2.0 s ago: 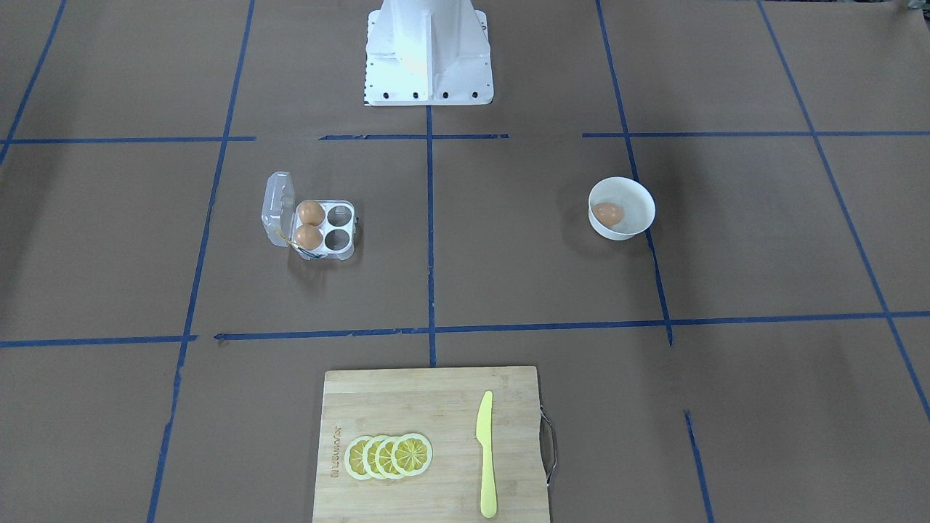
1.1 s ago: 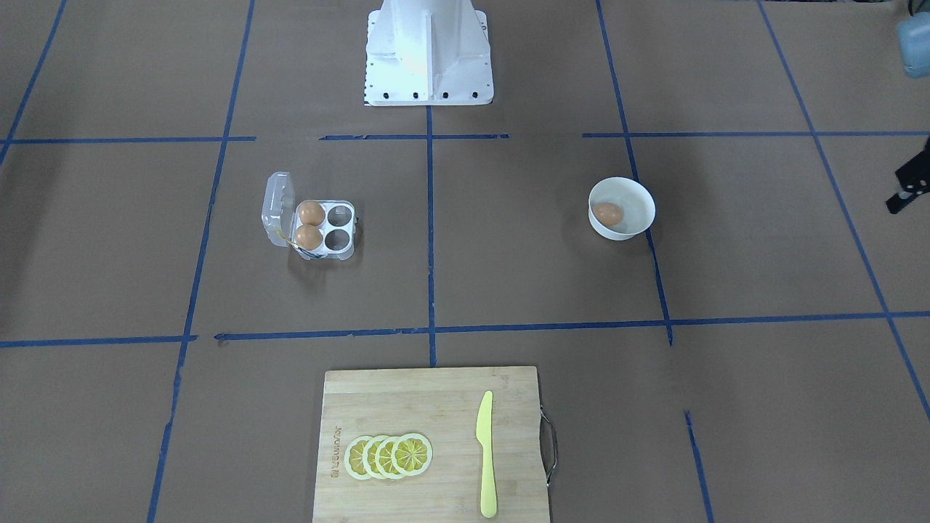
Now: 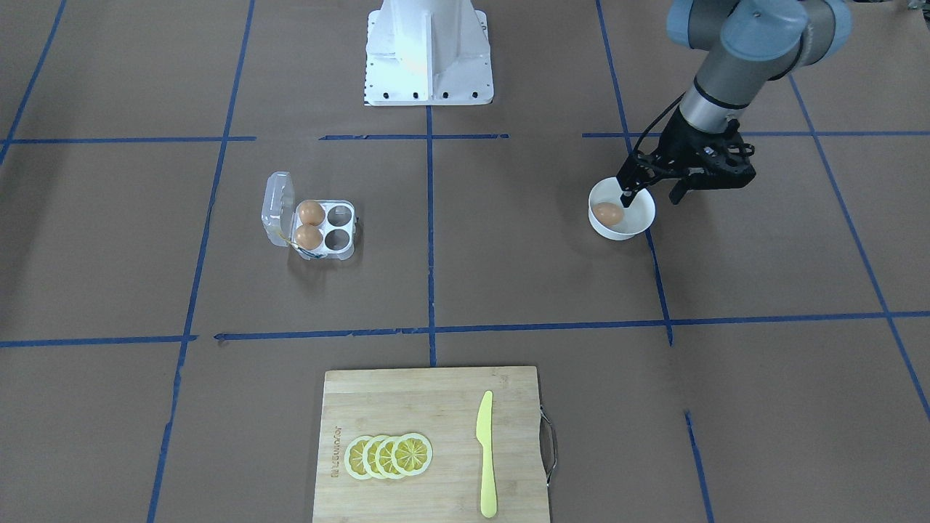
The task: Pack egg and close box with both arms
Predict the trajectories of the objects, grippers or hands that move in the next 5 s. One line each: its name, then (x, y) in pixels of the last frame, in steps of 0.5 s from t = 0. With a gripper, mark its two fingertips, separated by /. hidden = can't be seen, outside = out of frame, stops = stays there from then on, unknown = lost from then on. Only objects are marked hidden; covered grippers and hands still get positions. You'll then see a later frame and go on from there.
robot's left gripper: (672, 203)/(627, 205) (652, 213)/(609, 217) (643, 211)/(601, 215) (638, 209)/(596, 212) (640, 211)/(598, 215) (638, 211)/(598, 215) (634, 210)/(596, 213) (631, 211)/(593, 214) (629, 211)/(592, 214) (630, 214)/(594, 217) (632, 219)/(600, 222)

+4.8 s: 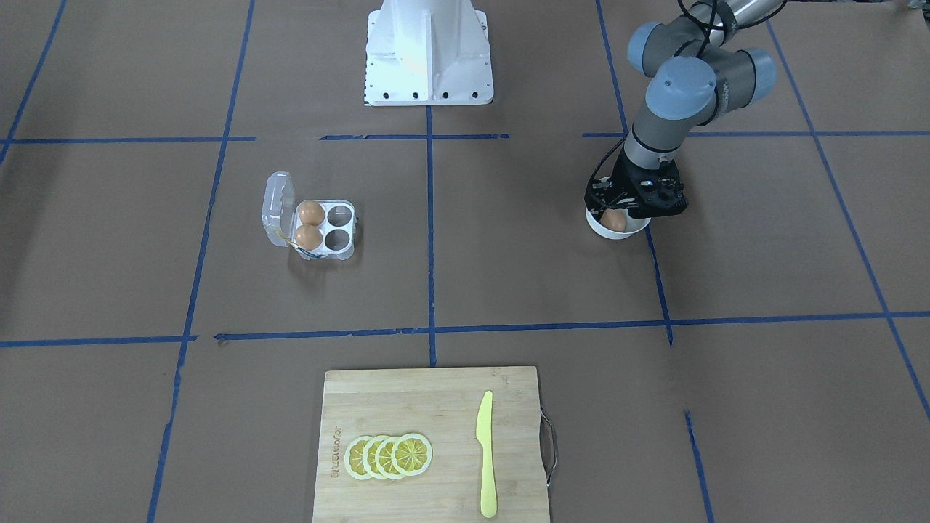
brown egg: (613, 219) (617, 219) (620, 219) (623, 219) (565, 217) (507, 215) (441, 214) (373, 212) (333, 210) stops
robot's left gripper: (631, 216)/(597, 219) (634, 221)/(602, 224) (629, 224)/(604, 226) (631, 221)/(608, 223) (641, 193)/(616, 194) (533, 214)/(507, 209) (411, 231)/(386, 219) (346, 219)/(322, 206) (337, 218)/(313, 205) (351, 224)/(305, 200) (389, 237)/(340, 217)

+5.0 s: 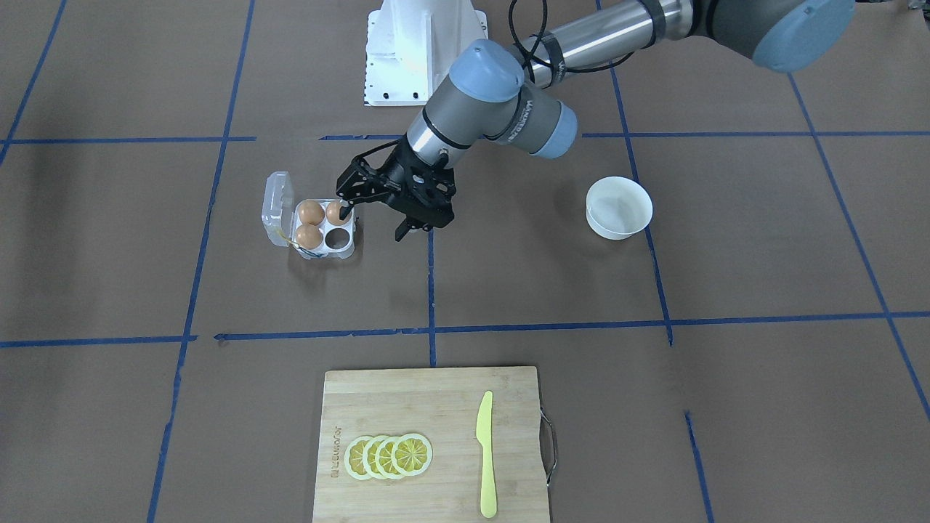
robot's left gripper: (395, 237)/(345, 216) (504, 231)/(449, 212) (629, 244)/(565, 228) (674, 253)/(607, 236) (700, 260)/(635, 243) (741, 265)/(676, 250) (828, 269)/(760, 254) outside/(879, 254) outside outside outside
robot's right gripper: outside (92, 227)/(48, 230) (184, 206)/(179, 207) (263, 200)/(263, 200) (361, 208)/(361, 208) (417, 196)/(392, 203) (332, 220)/(273, 226) (179, 244)/(110, 254) outside outside outside

